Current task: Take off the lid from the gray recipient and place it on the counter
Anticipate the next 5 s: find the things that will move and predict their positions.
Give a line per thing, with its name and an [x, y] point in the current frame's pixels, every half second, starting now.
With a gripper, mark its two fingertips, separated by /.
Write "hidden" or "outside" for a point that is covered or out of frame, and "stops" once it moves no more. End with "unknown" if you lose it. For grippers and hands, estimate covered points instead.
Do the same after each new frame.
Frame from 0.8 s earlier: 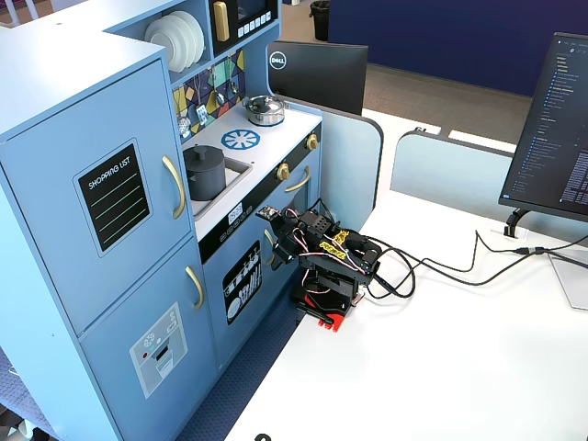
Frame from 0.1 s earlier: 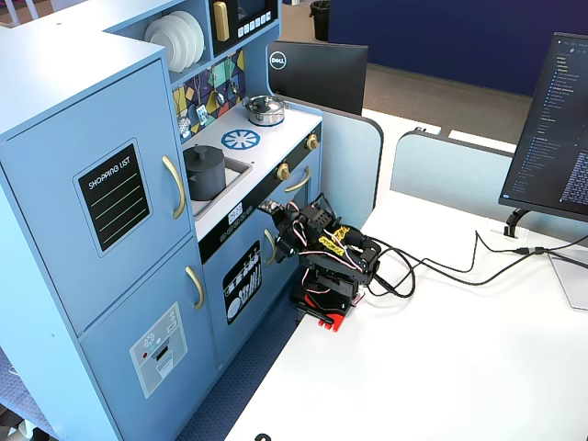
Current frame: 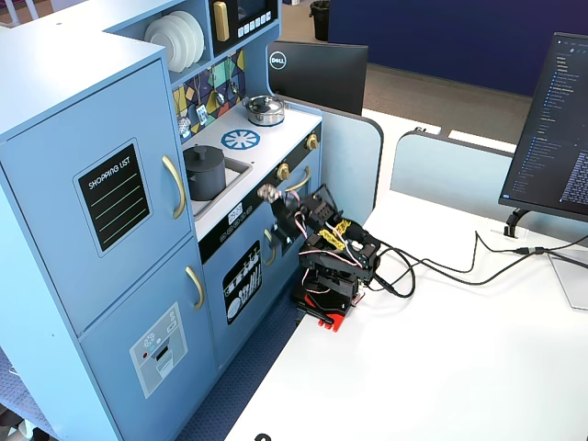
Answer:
gray pot lid: [201, 157] [201, 157] [201, 157] [201, 157] [201, 157] [201, 157] [214, 140] [237, 130] [259, 135] [257, 142] [257, 145]
black robot gripper: [270, 248]/[272, 236] [227, 175]/[243, 163] [211, 168]/[229, 155] [197, 163]/[215, 149] [186, 161]/[202, 148] [189, 157]/[195, 152] [207, 140]/[211, 135] [232, 129]/[237, 125] [253, 132]/[259, 129] [250, 138]/[259, 135] [247, 140]/[263, 136]

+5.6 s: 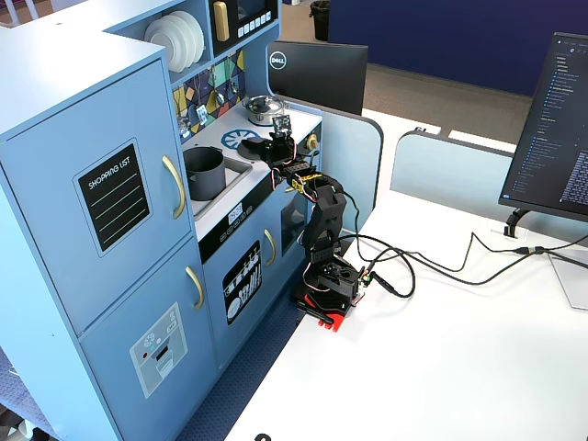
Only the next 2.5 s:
black robot gripper: [243, 141]/[267, 136] [250, 189]/[265, 183] [257, 236]/[262, 230] [263, 259]/[264, 253] [269, 266]/[269, 260] [274, 272]/[274, 266]

